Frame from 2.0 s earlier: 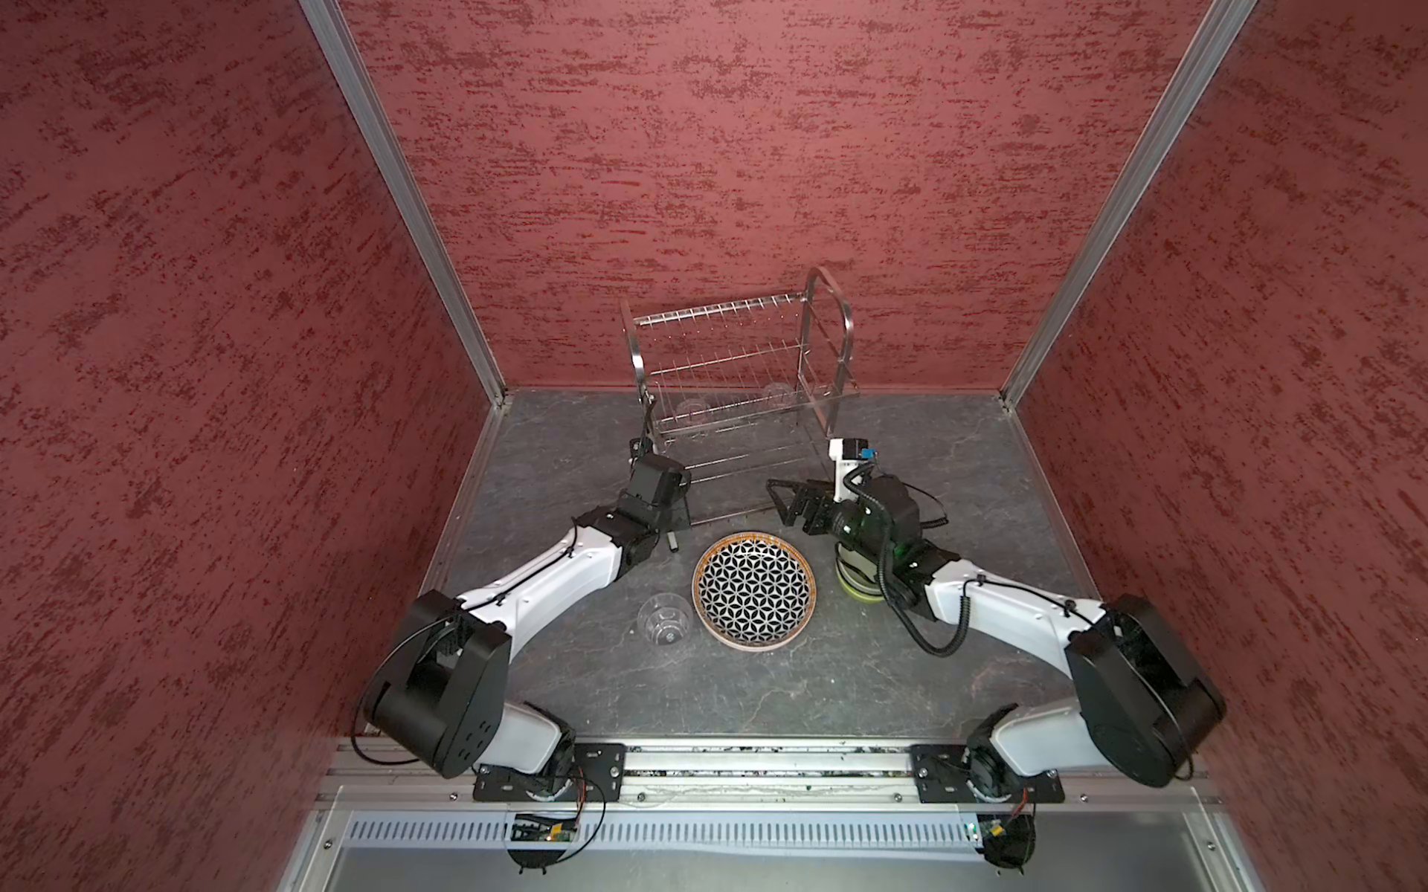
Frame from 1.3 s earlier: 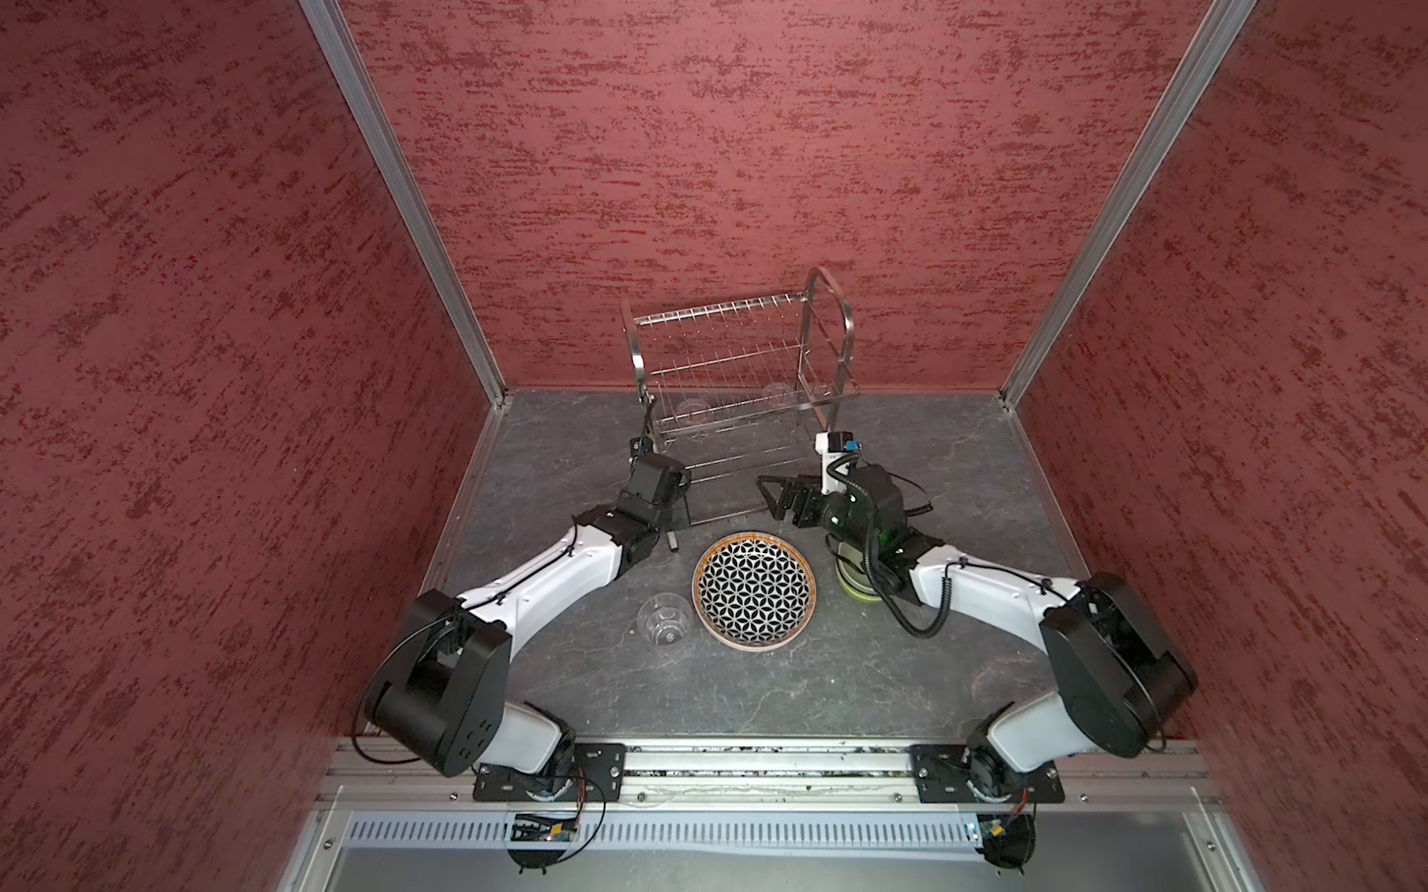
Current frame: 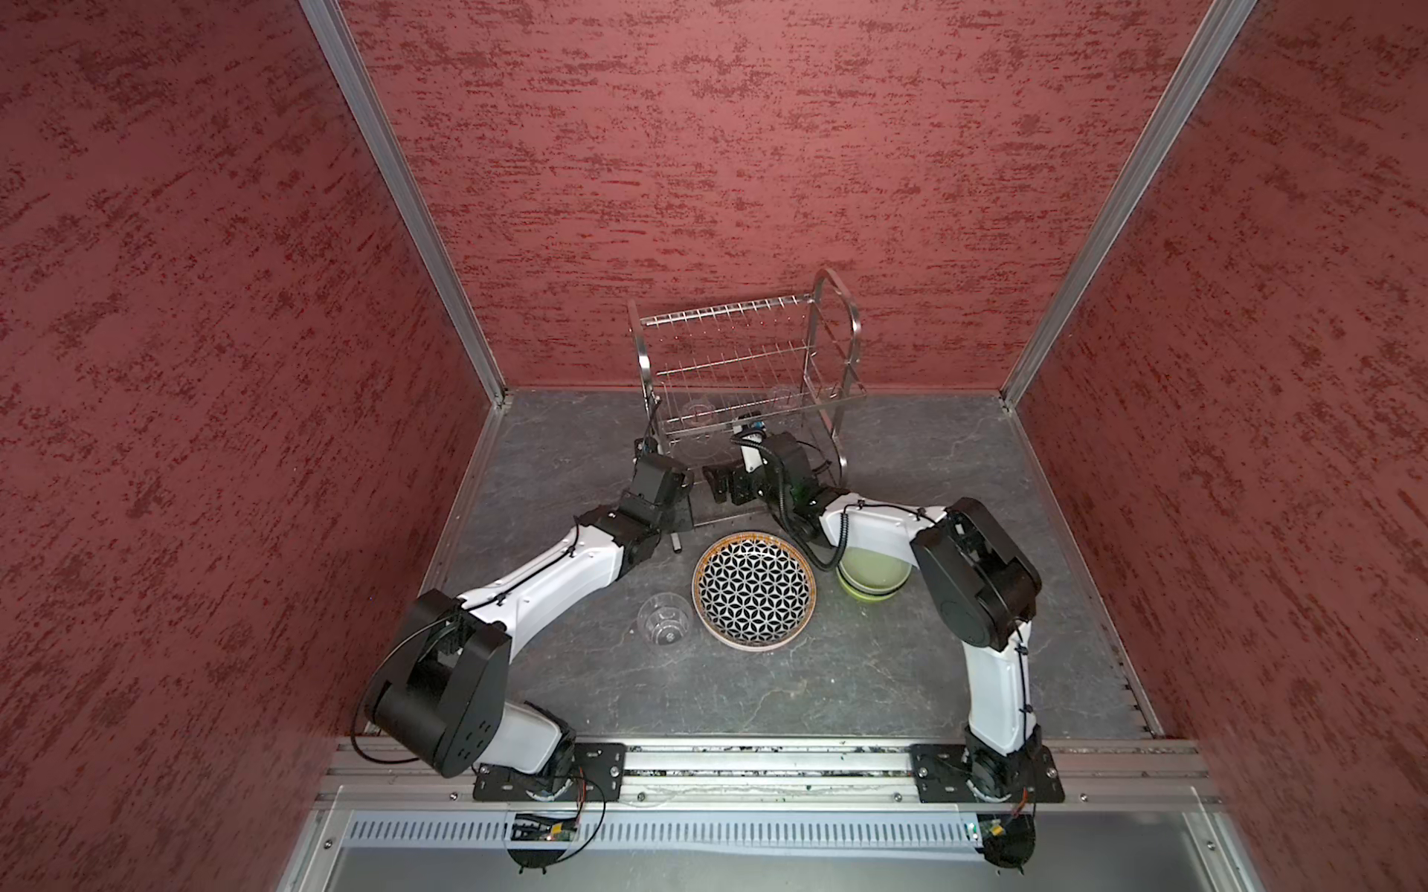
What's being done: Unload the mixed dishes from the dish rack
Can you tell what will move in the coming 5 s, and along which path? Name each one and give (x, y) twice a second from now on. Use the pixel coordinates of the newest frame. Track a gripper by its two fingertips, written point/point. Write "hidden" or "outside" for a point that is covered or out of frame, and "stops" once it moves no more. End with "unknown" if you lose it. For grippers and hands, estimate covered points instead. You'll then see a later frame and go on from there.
clear drinking glass: (696, 415) (698, 415) (701, 415) (702, 414) (704, 413) (706, 413) (711, 417) (719, 437) (728, 457) (740, 471) (754, 487)
robot's left gripper: (668, 502)/(675, 501) (670, 502)/(677, 501) (672, 502)/(680, 502) (678, 500)/(685, 499) (678, 500)/(685, 499) (679, 500)/(687, 499) (681, 499)/(688, 498) (686, 500)/(693, 500) (684, 493)/(703, 492) (670, 510)/(696, 506) (696, 530)/(734, 528)
robot's right gripper: (707, 468)/(749, 453) (697, 449)/(738, 434) (694, 430)/(736, 417) (693, 410)/(735, 400) (700, 407)/(732, 401) (700, 416)/(741, 409) (705, 413)/(738, 408) (712, 434)/(744, 432) (720, 451)/(750, 451) (728, 457)/(753, 459) (751, 471)/(768, 474)

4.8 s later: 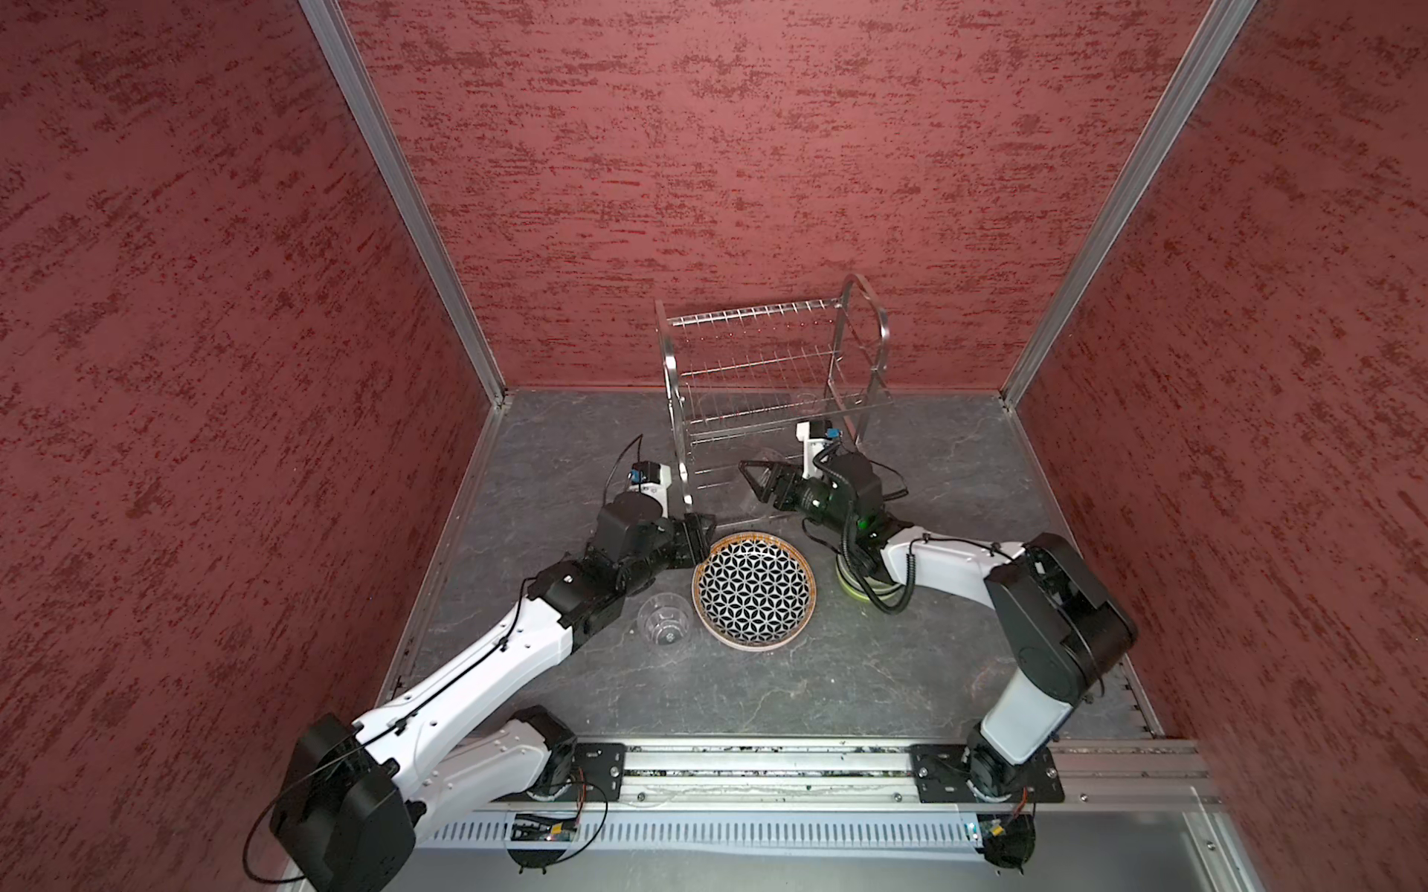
clear drinking glass: (747, 479) (763, 497) (772, 502) (782, 493) (747, 497) (673, 501) (630, 523) (637, 537) (642, 548) stops
robot's left gripper: (683, 523)/(715, 520) (720, 531)/(757, 531) (760, 519)/(777, 519) (793, 511)/(796, 511) (786, 522)/(787, 522) (698, 518)/(700, 518) (613, 524)/(616, 523) (645, 530)/(647, 529) (657, 548)/(660, 548) (659, 554)/(666, 554) (661, 554)/(680, 554)
robot's right gripper: (742, 464)/(764, 467) (761, 476)/(777, 480) (771, 478)/(779, 484) (791, 465)/(791, 473) (805, 478)/(810, 484) (832, 492)/(854, 498) (846, 506)/(883, 514) stops

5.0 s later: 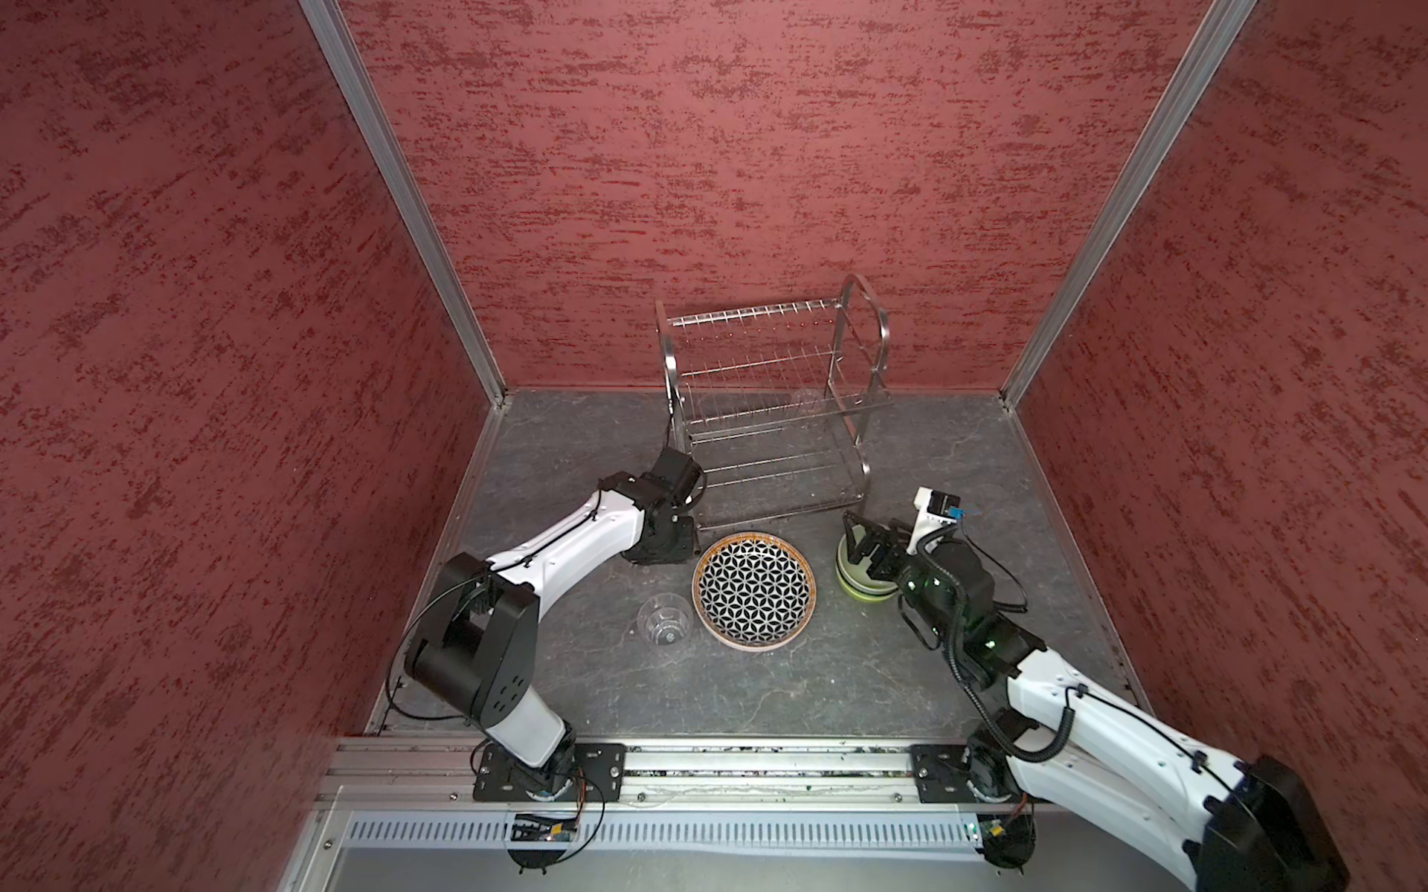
robot's left gripper: (661, 554)/(680, 554) (677, 535)/(705, 537) (684, 525)/(719, 527) (685, 508)/(710, 508) (686, 503)/(694, 503) (687, 501)/(694, 501) (689, 499)/(697, 499) stops
robot's right gripper: (846, 515)/(888, 523) (826, 497)/(871, 499) (799, 476)/(838, 470) (790, 464)/(827, 457) (793, 449)/(828, 444) (787, 444)/(830, 437) (784, 424)/(829, 417) (782, 415)/(827, 411) (788, 433)/(832, 430) (793, 418)/(839, 416) (785, 414)/(828, 412)

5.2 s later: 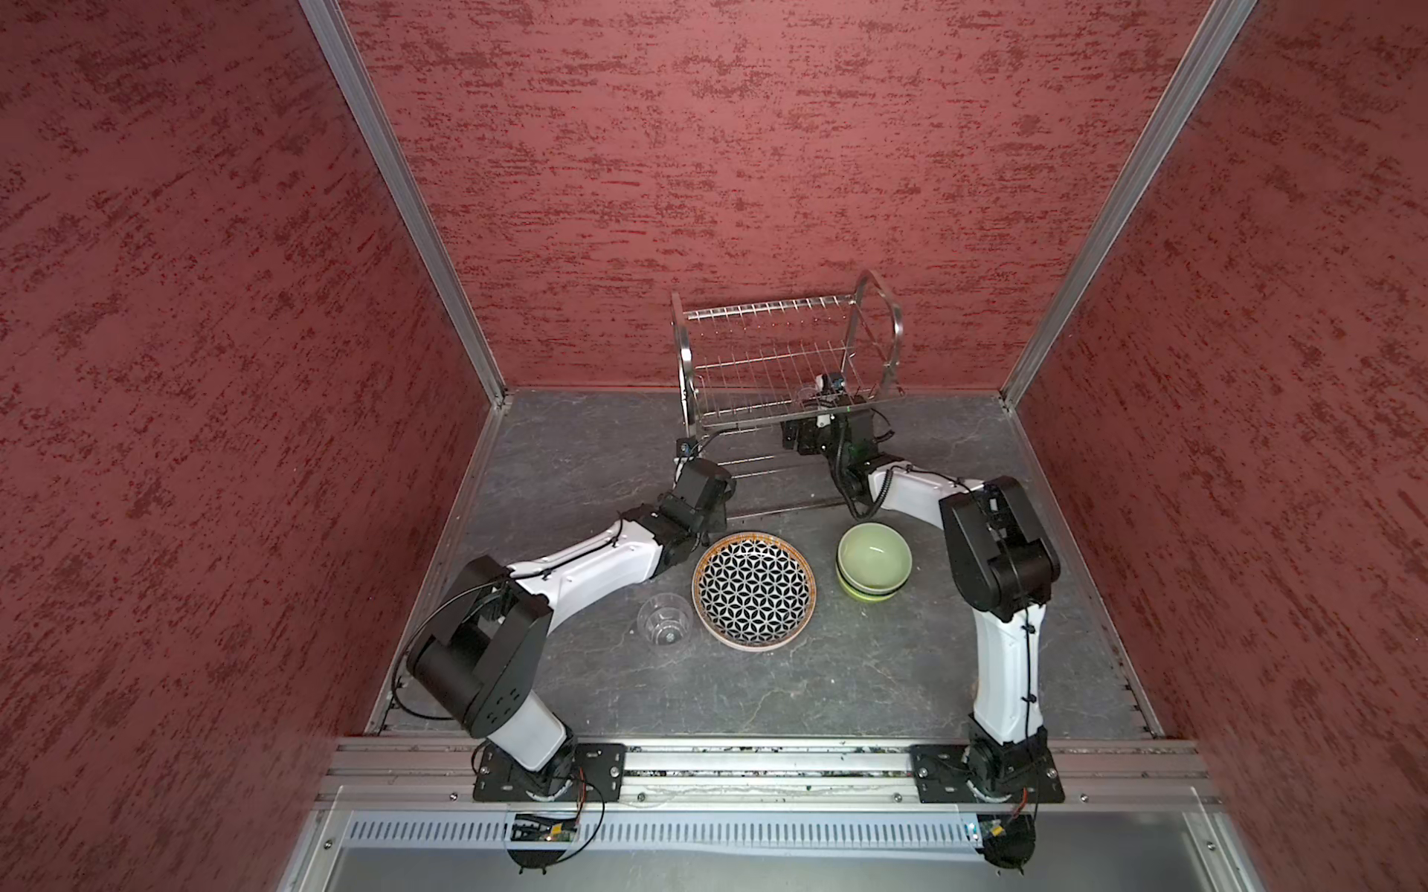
metal wire dish rack: (785, 395) (785, 391) (785, 388) (787, 393) (791, 398) (798, 403) (805, 408) (810, 413) (788, 397) stops
clear drinking glass: (817, 401) (815, 398) (813, 397) (812, 401) (809, 414) (806, 427) (804, 438) (801, 446) (785, 430) (785, 437) (789, 443)
robot's right gripper: (782, 417)/(825, 415) (793, 413)/(839, 414) (800, 398)/(839, 399) (806, 401)/(838, 402) (798, 419)/(828, 420) (792, 431)/(820, 433) (791, 439)/(818, 442) (792, 444)/(819, 448) (777, 425)/(802, 428) (778, 430)/(801, 435) (787, 432)/(809, 437)

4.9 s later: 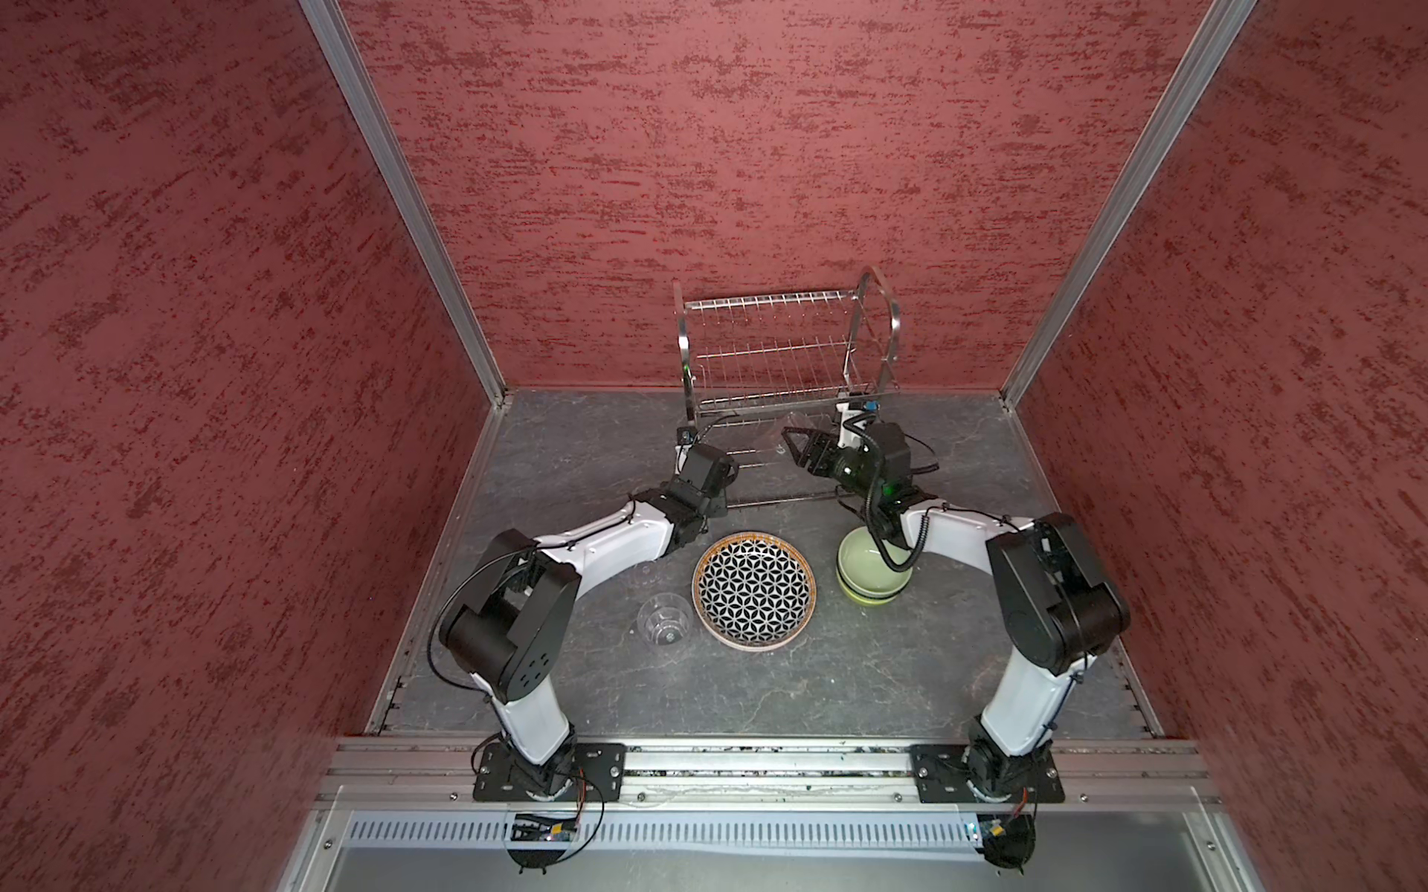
clear drinking glass: (788, 442) (797, 450) (806, 459) (812, 463) (819, 466) (826, 457) (834, 447) (830, 448) (764, 455) (673, 481) (621, 530)
robot's left gripper: (696, 486)/(703, 485) (690, 487)/(703, 485) (674, 486)/(712, 478) (693, 508)/(739, 497) (754, 490)/(794, 481) (797, 471)/(817, 465) (824, 452)/(825, 451) (836, 454)/(838, 454) (782, 446)/(784, 446) (683, 495)/(685, 495) (623, 521)/(627, 520)
robot's right gripper: (785, 430)/(807, 435) (796, 442)/(817, 448) (807, 452)/(827, 458) (819, 453)/(838, 458) (824, 454)/(840, 460) (826, 453)/(839, 460) (844, 441)/(845, 451) (844, 451)/(849, 460) (837, 464)/(846, 472) (841, 478)/(860, 483) (841, 486)/(868, 492)

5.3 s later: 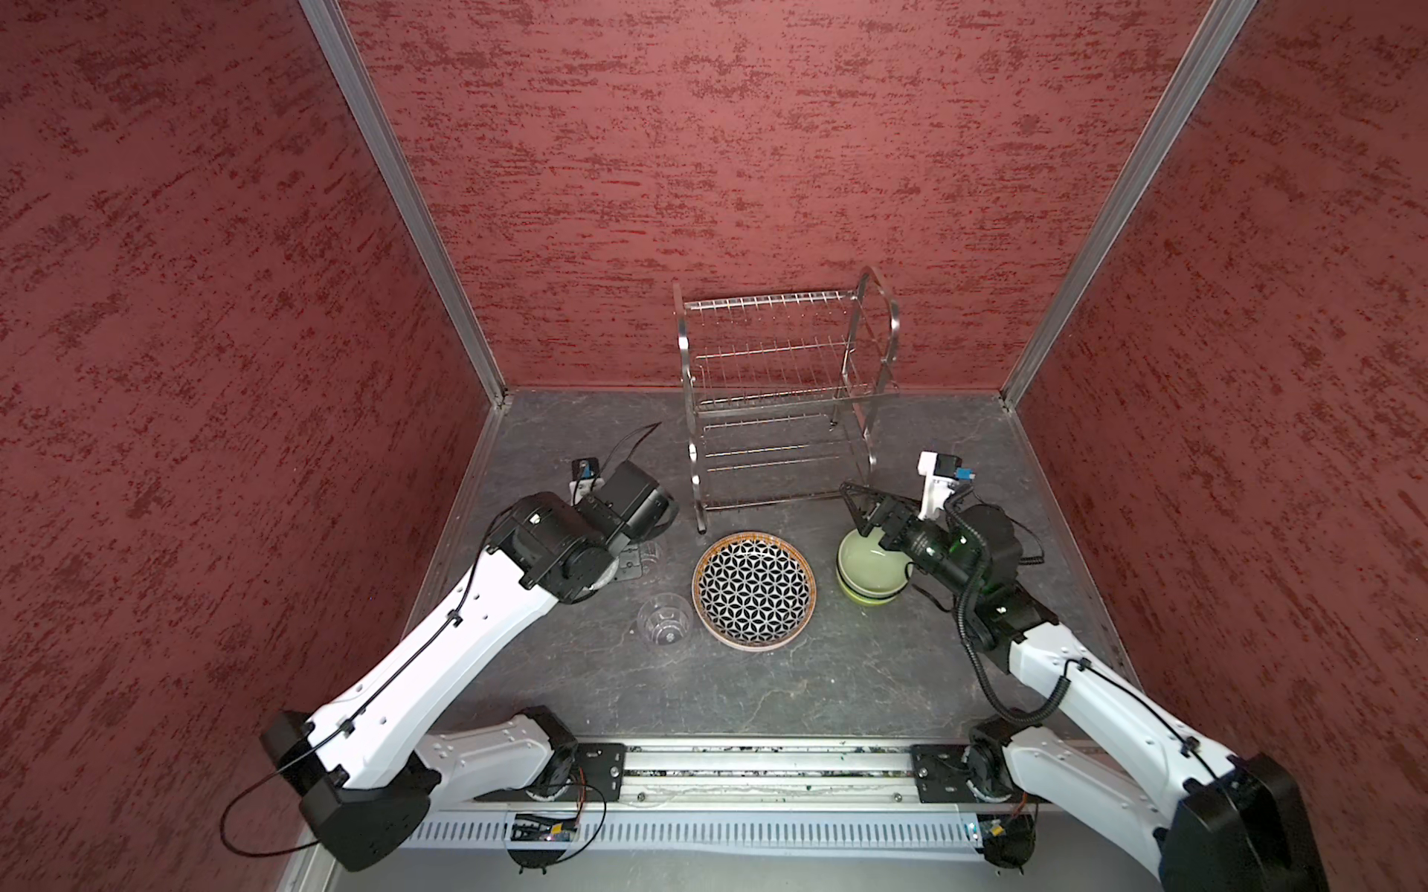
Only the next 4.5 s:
clear drinking glass: (609, 557) (610, 580) (611, 597) stops
robot's left gripper: (599, 554)/(603, 553) (621, 596)/(624, 595) (633, 595)/(636, 594) (630, 604)/(647, 600) (620, 578)/(648, 569) (573, 527)/(632, 508) (539, 494)/(601, 481) (535, 528)/(590, 516) (545, 502)/(599, 494) (562, 500)/(614, 498)
robot's right gripper: (841, 487)/(869, 493) (846, 488)/(875, 492) (847, 488)/(878, 493) (846, 488)/(877, 493) (847, 491)/(879, 496) (885, 486)/(933, 490) (914, 510)/(974, 516) (939, 511)/(999, 525) (955, 514)/(1009, 532) (951, 506)/(1004, 521)

